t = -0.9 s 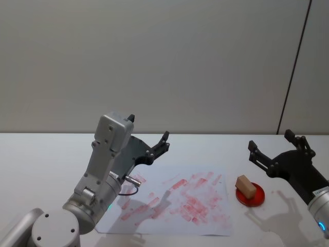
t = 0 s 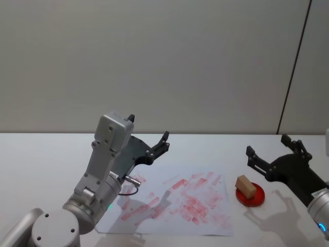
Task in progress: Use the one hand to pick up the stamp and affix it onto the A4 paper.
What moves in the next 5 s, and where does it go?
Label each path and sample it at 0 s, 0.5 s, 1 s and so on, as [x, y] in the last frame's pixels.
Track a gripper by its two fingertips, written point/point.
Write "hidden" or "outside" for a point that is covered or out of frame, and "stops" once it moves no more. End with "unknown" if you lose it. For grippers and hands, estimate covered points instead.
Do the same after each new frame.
wooden block stamp: [246, 187] [246, 187] [246, 187] [246, 187] [244, 186] [236, 182] [224, 184] [212, 190] [206, 193] [205, 194] [215, 180]
robot's right gripper: [250, 148]/[283, 136] [243, 170]/[271, 156] [233, 185]/[259, 170] [229, 191]/[248, 180] [234, 186]/[241, 182] [230, 179]/[236, 175] [210, 182]/[215, 178] [200, 190]/[205, 185] [198, 192]/[203, 188] [197, 194]/[202, 189] [202, 173]/[207, 169]

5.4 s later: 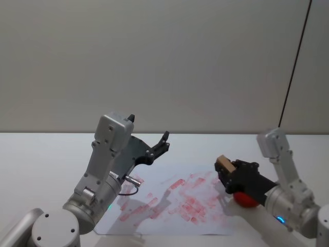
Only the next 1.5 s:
wooden block stamp: [226, 167] [236, 176] [247, 186] [253, 191]
robot's right gripper: [218, 165]/[224, 161] [234, 175]/[239, 171] [243, 187]/[249, 183] [242, 194]/[254, 186]

